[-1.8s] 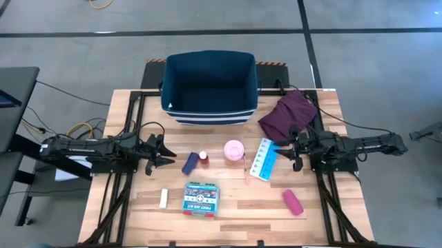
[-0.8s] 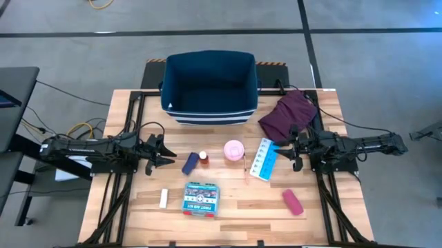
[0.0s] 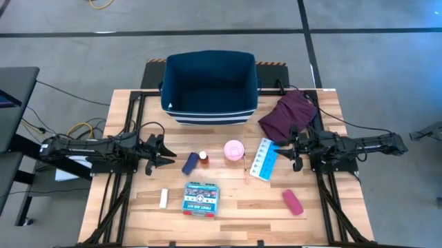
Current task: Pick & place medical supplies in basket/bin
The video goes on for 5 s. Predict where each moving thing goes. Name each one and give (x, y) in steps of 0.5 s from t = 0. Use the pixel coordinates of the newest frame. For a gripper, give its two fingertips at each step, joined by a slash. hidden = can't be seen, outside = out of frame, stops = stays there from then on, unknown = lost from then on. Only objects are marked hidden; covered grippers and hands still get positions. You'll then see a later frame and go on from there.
robot's left gripper: (177, 156)/(175, 161) (177, 156)/(175, 161) (177, 156)/(175, 161) (177, 153)/(176, 158) (177, 143)/(178, 148) (177, 141)/(178, 146) (174, 131)/(176, 135) stops
robot's right gripper: (273, 150)/(272, 145) (273, 150)/(272, 145) (273, 150)/(272, 145) (273, 150)/(272, 145) (273, 150)/(272, 145) (273, 150)/(272, 145) (273, 150)/(272, 145) (273, 149)/(273, 144) (274, 144)/(274, 139) (277, 136)/(277, 131) (252, 156)/(253, 151)

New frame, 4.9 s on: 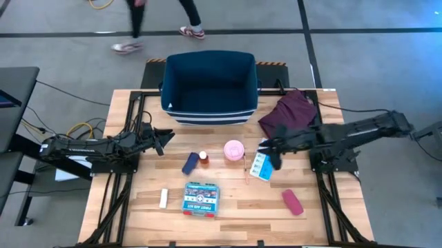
clear jar with pink lid: (234, 152) (234, 152) (234, 153) (234, 153) (235, 152) (236, 152) (237, 151) (237, 150) (238, 148) (240, 155) (245, 134)
robot's right gripper: (256, 151)/(258, 147) (243, 172)/(246, 167) (246, 176)/(248, 171) (246, 175)/(248, 170) (247, 173)/(250, 168) (245, 173)/(249, 169) (245, 176)/(249, 171) (245, 172)/(245, 172) (246, 179)/(246, 179) (247, 153)/(247, 153) (247, 108)/(247, 108)

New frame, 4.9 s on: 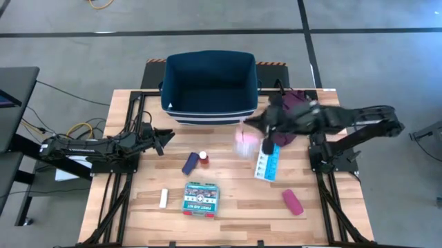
clear jar with pink lid: (246, 143) (242, 95) (226, 95) (222, 99) (218, 102) (215, 106) stops
robot's left gripper: (173, 131)/(175, 134) (173, 131)/(175, 134) (173, 130)/(175, 134) (173, 130)/(175, 134) (174, 131)/(176, 135) (176, 137)/(177, 140) (174, 128)/(175, 133) (191, 138)/(194, 144) (200, 149)/(204, 155) (204, 145)/(208, 151) (205, 149)/(208, 154)
robot's right gripper: (244, 120)/(244, 120) (252, 70)/(252, 70) (224, 88)/(224, 88) (216, 106)/(217, 103) (217, 100)/(218, 94) (220, 110)/(221, 104) (246, 119)/(247, 112) (266, 143)/(266, 137) (278, 150)/(277, 144) (261, 159)/(261, 154) (248, 157)/(249, 152)

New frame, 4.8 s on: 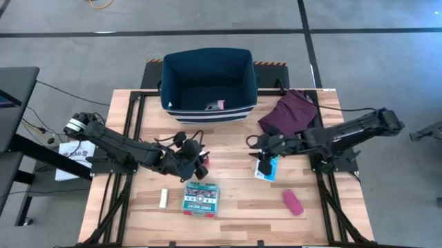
robot's left gripper: (206, 146)/(210, 152) (201, 151)/(205, 156) stops
robot's right gripper: (249, 154)/(250, 149) (247, 158)/(248, 153) (246, 158)/(247, 153) (246, 158)/(247, 153) (246, 158)/(247, 153) (246, 159)/(247, 153) (239, 158)/(240, 153) (222, 157)/(223, 152) (210, 152)/(212, 147) (209, 149)/(211, 144) (209, 148)/(211, 144)

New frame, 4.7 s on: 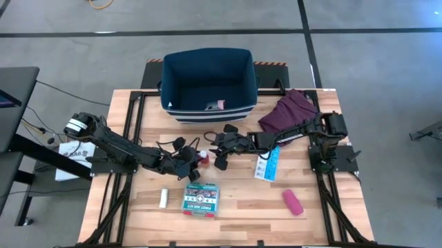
red bottle with white cap: (204, 158) (204, 158) (205, 159) (205, 159) (205, 158) (207, 157) (211, 157) (221, 134) (213, 92) hidden hidden
robot's left gripper: (201, 152)/(204, 158) (201, 152)/(204, 157) (202, 152)/(205, 157) (202, 153)/(205, 160) (203, 149)/(207, 157) (204, 150)/(207, 158) (207, 152)/(208, 156) (222, 135)/(224, 141) (207, 87)/(211, 91) (200, 87)/(206, 91) (203, 87)/(210, 92)
robot's right gripper: (209, 150)/(211, 145) (209, 148)/(211, 144) (209, 150)/(211, 145) (210, 151)/(211, 146) (209, 152)/(211, 147) (209, 152)/(211, 147) (211, 152)/(213, 147) (240, 152)/(240, 146) (248, 149)/(249, 143) (243, 155)/(244, 149) (244, 154)/(245, 148)

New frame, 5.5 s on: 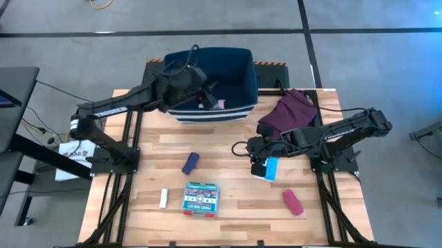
navy bandage roll: (191, 163) (191, 163) (192, 164) (193, 164) (198, 147) (198, 122) (188, 89) (193, 86) hidden hidden hidden
robot's left gripper: (210, 74)/(217, 83) (192, 150)/(197, 158) (186, 162)/(191, 168) (187, 163)/(192, 168) (194, 163)/(195, 166) (195, 120)/(198, 123) (182, 89)/(186, 92) (186, 86)/(192, 91) (189, 81)/(194, 86) (185, 91)/(190, 98) (192, 108)/(196, 116)
robot's right gripper: (245, 154)/(246, 148) (246, 154)/(247, 148) (244, 153)/(245, 147) (243, 152)/(244, 146) (242, 152)/(243, 146) (241, 152)/(242, 146) (240, 152)/(241, 146) (240, 152)/(241, 146) (239, 150)/(241, 145) (240, 162)/(240, 157) (277, 181)/(279, 177)

